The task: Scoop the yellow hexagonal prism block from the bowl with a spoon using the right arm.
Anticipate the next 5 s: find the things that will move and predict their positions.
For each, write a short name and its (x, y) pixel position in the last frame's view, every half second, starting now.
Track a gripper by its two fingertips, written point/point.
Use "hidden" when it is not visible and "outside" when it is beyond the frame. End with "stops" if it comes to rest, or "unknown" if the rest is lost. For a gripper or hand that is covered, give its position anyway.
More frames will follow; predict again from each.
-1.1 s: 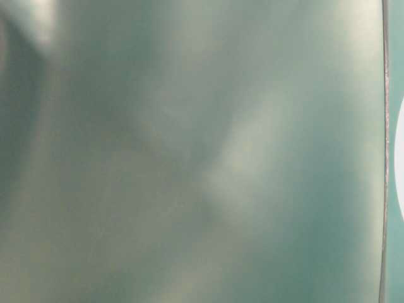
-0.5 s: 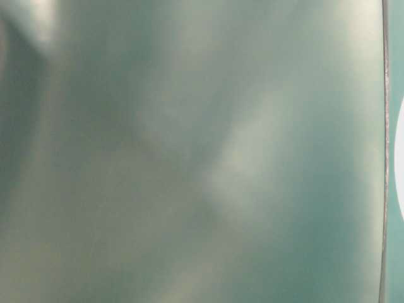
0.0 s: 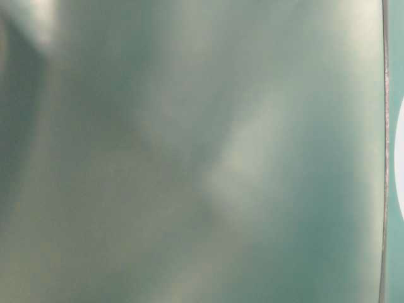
red spoon: hidden hidden hidden hidden hidden hidden hidden hidden (389, 46) (402, 62) hidden
black robot gripper: outside outside outside outside outside outside outside outside (364, 15)/(359, 23) (398, 57)/(394, 65) (401, 64)/(398, 71)

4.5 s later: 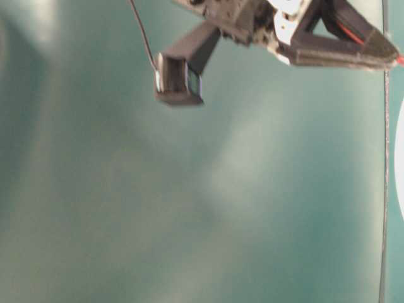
red spoon: (402, 62) hidden hidden hidden hidden hidden hidden hidden (403, 125) (321, 119) (240, 101)
yellow hexagonal block: hidden hidden hidden hidden hidden hidden hidden hidden hidden (254, 154) (239, 142)
black robot gripper: (398, 57)/(394, 66) (401, 64)/(398, 71) (403, 71)/(403, 77) (403, 77)/(403, 83) (403, 90)/(403, 96) (403, 103)/(403, 109) (403, 116)/(403, 122) (403, 129)/(403, 135) (401, 123)/(397, 130) (310, 98)/(305, 106) (229, 72)/(224, 79)

